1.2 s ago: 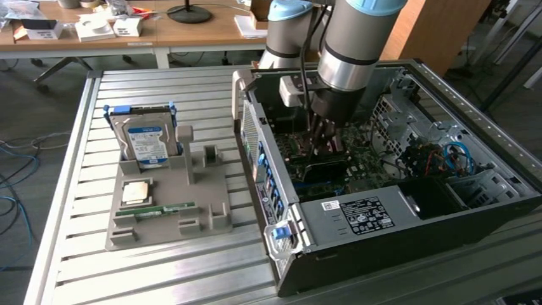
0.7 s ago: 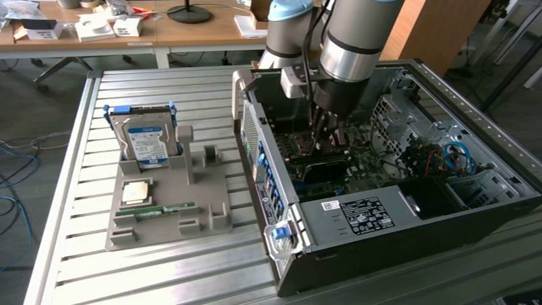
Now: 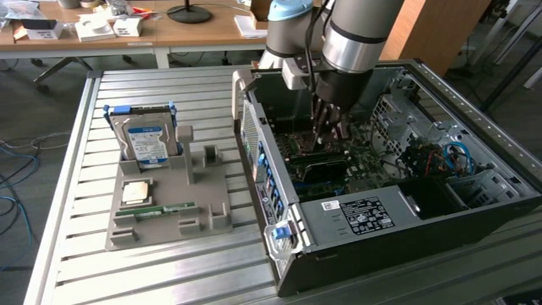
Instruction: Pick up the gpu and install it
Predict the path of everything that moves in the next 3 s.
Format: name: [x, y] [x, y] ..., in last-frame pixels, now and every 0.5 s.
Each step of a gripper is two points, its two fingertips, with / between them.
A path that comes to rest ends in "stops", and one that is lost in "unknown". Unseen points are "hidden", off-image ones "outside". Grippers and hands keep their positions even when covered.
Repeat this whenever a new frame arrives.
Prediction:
gripper: [317, 145]/[317, 145] [318, 142]/[318, 142] [319, 137]/[319, 138] [321, 133]/[321, 133] [321, 131]/[321, 131] [325, 131]/[325, 131] [326, 130]/[326, 131]

